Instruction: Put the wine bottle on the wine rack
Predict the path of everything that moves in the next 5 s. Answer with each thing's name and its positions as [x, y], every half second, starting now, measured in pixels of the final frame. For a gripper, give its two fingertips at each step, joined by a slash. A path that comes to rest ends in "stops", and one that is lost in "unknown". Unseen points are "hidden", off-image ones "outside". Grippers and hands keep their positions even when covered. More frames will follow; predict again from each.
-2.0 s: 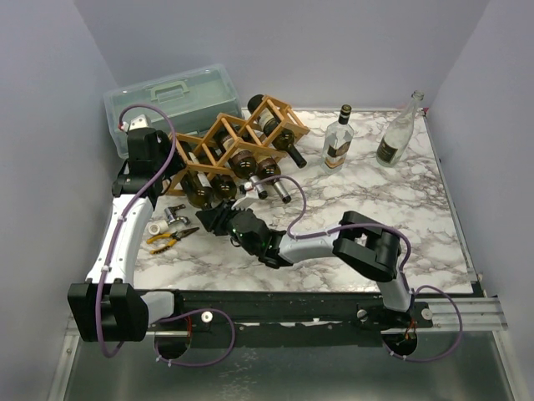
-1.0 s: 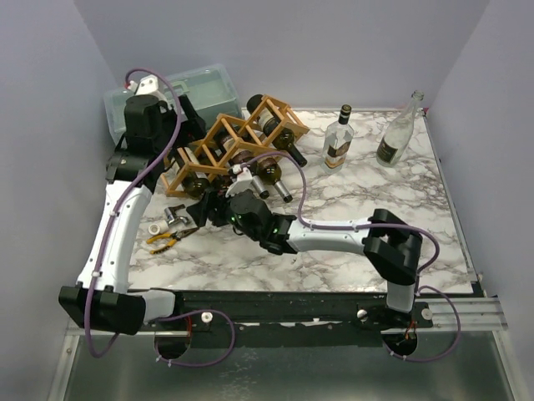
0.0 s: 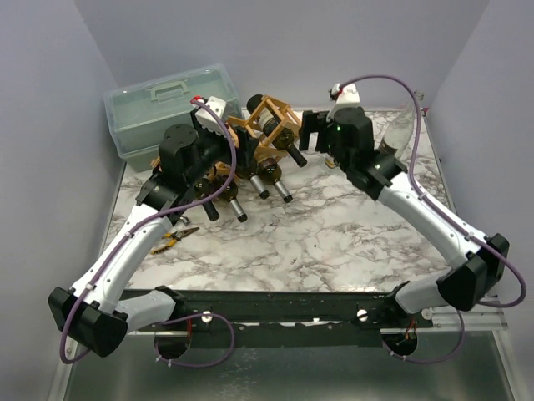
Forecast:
square clear bottle with black cap: [337, 142] [337, 142] [337, 142] [341, 153] [346, 185] [336, 210] [320, 218] [312, 218] [311, 213] [303, 212] [287, 214]
robot's left gripper: [230, 126]/[259, 139] [237, 129]/[266, 146] [240, 129]/[269, 149] [239, 129]/[269, 149] [251, 135]/[279, 155] [279, 157]/[303, 176] [304, 181]/[321, 210] [315, 196]/[329, 228] [307, 192]/[319, 216] [296, 198]/[303, 219] [291, 201]/[293, 223]
robot's right gripper: [303, 130]/[335, 127] [329, 106]/[360, 106] [331, 117]/[351, 117] [343, 123]/[352, 124] [360, 166]/[369, 168] [353, 193]/[361, 194] [343, 195]/[349, 197] [339, 189]/[344, 192] [340, 184]/[344, 187] [338, 187]/[354, 194] [329, 216]/[349, 214]

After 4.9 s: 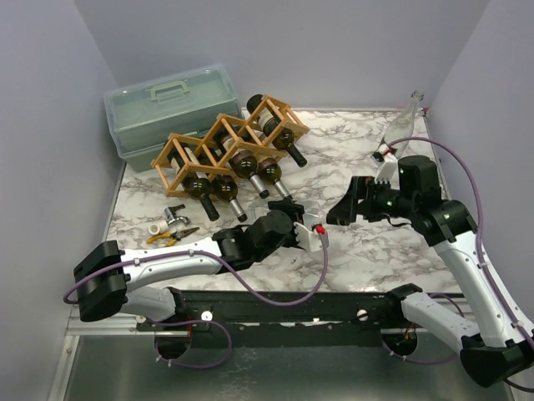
square clear bottle with black cap: [287, 213] [289, 221] [290, 226] [290, 227] [315, 231] [326, 201] [305, 163] [270, 126] [254, 113] [252, 122] [253, 123]
robot's left gripper: [291, 200]/[294, 221] [292, 207]/[291, 228] [294, 211]/[291, 231] [295, 213]/[292, 233] [302, 208]/[304, 241] [240, 148]/[275, 171] [187, 135]/[228, 141] [178, 135]/[221, 138] [174, 135]/[216, 138] stops
robot's right gripper: [331, 211]/[352, 210] [324, 234]/[337, 230] [315, 249]/[324, 245] [318, 251]/[322, 249] [332, 254]/[338, 252] [345, 239]/[353, 238] [322, 191]/[330, 190] [281, 159]/[287, 160] [262, 145]/[267, 147] [261, 149]/[265, 152] [256, 137]/[268, 143]

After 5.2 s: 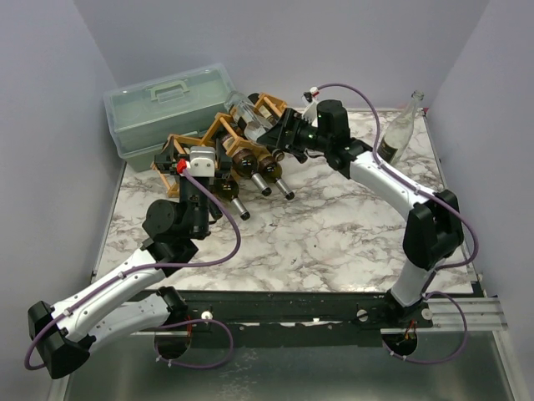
tall clear bottle with dark label: [398, 134] [398, 134] hidden [398, 134] [398, 134] [397, 134] [380, 148] [342, 188] [326, 206] [322, 209] [316, 208]
robot's left gripper: [175, 136]/[217, 138] [180, 137]/[221, 140] [186, 137]/[227, 141] [189, 137]/[229, 142] [189, 138]/[229, 142] [190, 138]/[230, 143] [202, 139]/[240, 147] [238, 139]/[271, 158] [296, 172]/[317, 195] [311, 196]/[330, 219] [308, 200]/[325, 227]
robot's right gripper: [259, 140]/[274, 145] [286, 131]/[310, 133] [352, 114]/[385, 121] [400, 104]/[430, 117] [404, 98]/[431, 109] [405, 103]/[415, 106] [395, 114]/[405, 116] [363, 153]/[370, 156] [351, 170]/[357, 174] [348, 170]/[352, 174] [349, 167]/[353, 171]

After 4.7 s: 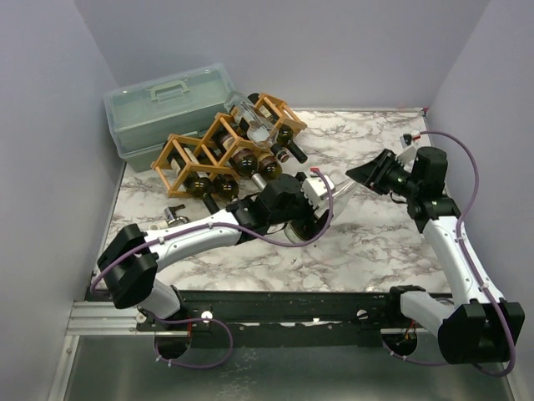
tall clear bottle with dark label: [320, 211] [313, 206] [307, 204] [290, 218] [285, 230] [284, 233] [282, 233] [281, 232] [281, 233] [277, 227] [272, 229]
robot's left gripper: [313, 200]/[329, 226] [306, 199]/[322, 224] [293, 198]/[304, 224] [279, 201]/[282, 229] [276, 209]/[272, 235] [274, 210]/[267, 236] [272, 208]/[267, 234] [271, 208]/[266, 233] [272, 206]/[266, 231] [269, 200]/[268, 230] [261, 203]/[263, 235]
robot's right gripper: [348, 172]/[353, 175] [350, 166]/[354, 169] [345, 172]/[360, 176] [324, 215]/[340, 205] [312, 245]/[323, 230] [304, 259]/[314, 245] [302, 258]/[310, 248] [303, 257]/[308, 251] [303, 257]/[308, 251] [301, 254]/[305, 248] [299, 253]/[302, 247]

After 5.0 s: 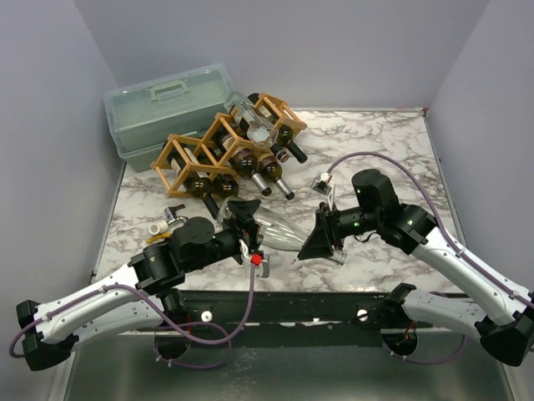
tall clear bottle with dark label: [272, 229] [270, 229] [270, 220] [270, 210] [262, 191] [237, 155] [215, 145] [208, 145] stops
robot's left gripper: [261, 203]/[263, 235] [261, 207]/[257, 242] [284, 218]/[275, 255] [273, 185]/[280, 227] [220, 129]/[258, 157] [196, 131]/[239, 152] [188, 135]/[229, 151] [185, 139]/[227, 154] stops
robot's right gripper: [299, 253]/[302, 246] [296, 251]/[299, 246] [296, 255]/[301, 251] [301, 255]/[305, 250] [284, 221]/[290, 217] [253, 185]/[260, 184] [228, 176]/[236, 175] [221, 175]/[229, 174] [219, 176]/[229, 174] [216, 166]/[233, 162] [228, 152]/[250, 146]

